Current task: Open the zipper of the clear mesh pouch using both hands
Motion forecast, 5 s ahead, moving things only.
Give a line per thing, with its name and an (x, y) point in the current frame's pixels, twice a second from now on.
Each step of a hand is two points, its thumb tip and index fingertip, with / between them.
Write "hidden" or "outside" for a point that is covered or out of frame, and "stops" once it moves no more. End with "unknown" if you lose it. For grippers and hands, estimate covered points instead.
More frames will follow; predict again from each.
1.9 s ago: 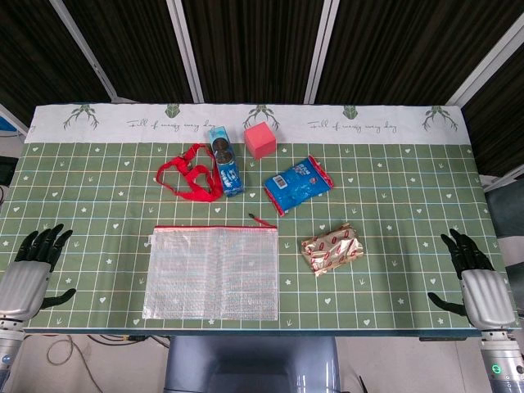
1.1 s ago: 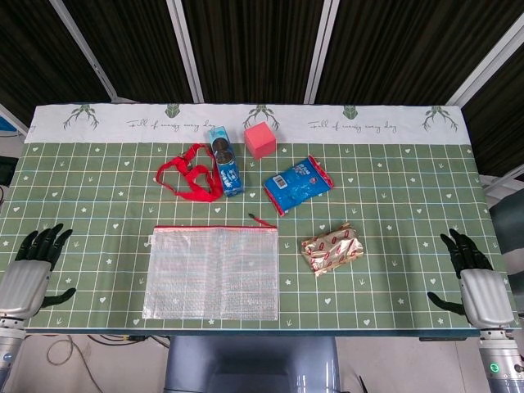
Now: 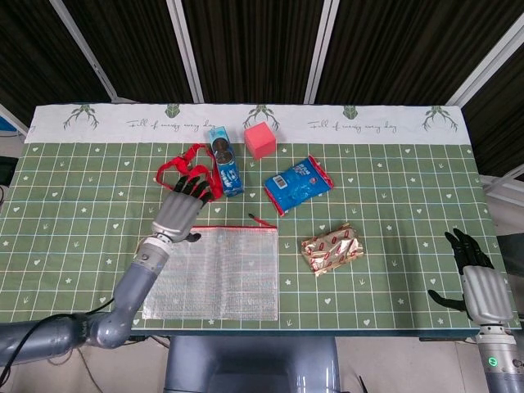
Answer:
clear mesh pouch with red zipper: (213, 273) (213, 273) (213, 273) (213, 273) (213, 273) (213, 273) (213, 273) (213, 272) (221, 263) (233, 252) (240, 245)
left robot hand: (201, 235)/(211, 194) (229, 230)/(241, 196) (247, 224)/(258, 199) (255, 222)/(266, 202) (254, 219)/(264, 205) (252, 218)/(260, 207) (252, 217)/(259, 208) (263, 211)/(269, 202) (278, 194)/(283, 183) (286, 181)/(293, 168) (290, 174)/(296, 161)
right robot hand: (428, 291)/(445, 233) (428, 291)/(447, 233) (429, 291)/(448, 233) (430, 291)/(449, 233) (430, 291)/(450, 233) (429, 291)/(450, 233) (429, 292)/(449, 234) (426, 293)/(446, 235) (409, 284)/(433, 228) (366, 254)/(380, 213) (312, 223)/(319, 199)

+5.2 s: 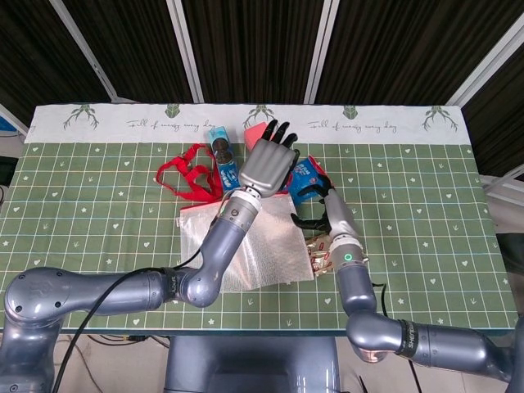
clear mesh pouch with red zipper: (242, 243) (243, 242) (243, 241) (243, 241) (242, 241) (242, 241) (243, 240) (246, 238) (251, 234) (258, 228) (264, 221)
left robot hand: (290, 171)/(296, 159) (286, 170)/(291, 159) (284, 169)/(289, 160) (282, 169)/(287, 160) (282, 169)/(287, 160) (284, 170)/(288, 161) (282, 171)/(287, 162) (268, 172)/(271, 165) (255, 173)/(257, 167) (251, 174)/(253, 168) (243, 171)/(244, 165)
right robot hand: (292, 214)/(298, 194) (286, 206)/(292, 191) (285, 202)/(289, 192) (283, 199)/(286, 192) (282, 197)/(287, 191) (282, 195)/(285, 191) (280, 194)/(283, 190) (281, 192)/(285, 188) (284, 188)/(288, 184) (287, 181)/(290, 176) (296, 173)/(299, 168)

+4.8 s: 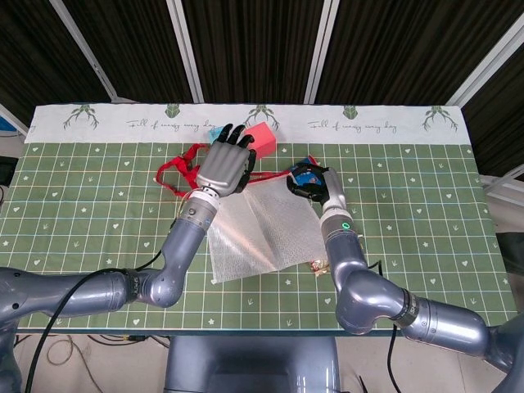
clear mesh pouch with red zipper: (262, 227) (266, 212) (262, 188) (261, 186) (261, 183) (260, 183) (263, 181) (264, 184) stops
left robot hand: (248, 174)/(250, 168) (235, 166)/(237, 161) (196, 153)/(198, 148) (167, 149)/(169, 144) (156, 142)/(157, 138) (154, 142)/(156, 138) (151, 140)/(152, 136) (153, 147)/(155, 133) (160, 179)/(165, 125) (133, 225)/(137, 170) (81, 277)/(77, 217)
right robot hand: (289, 177)/(292, 172) (305, 166)/(310, 162) (326, 163)/(331, 160) (335, 164)/(340, 161) (339, 162)/(344, 160) (338, 162)/(344, 160) (342, 160)/(347, 158) (337, 167)/(348, 165) (330, 186)/(362, 174) (361, 221)/(389, 168) (407, 269)/(416, 209)

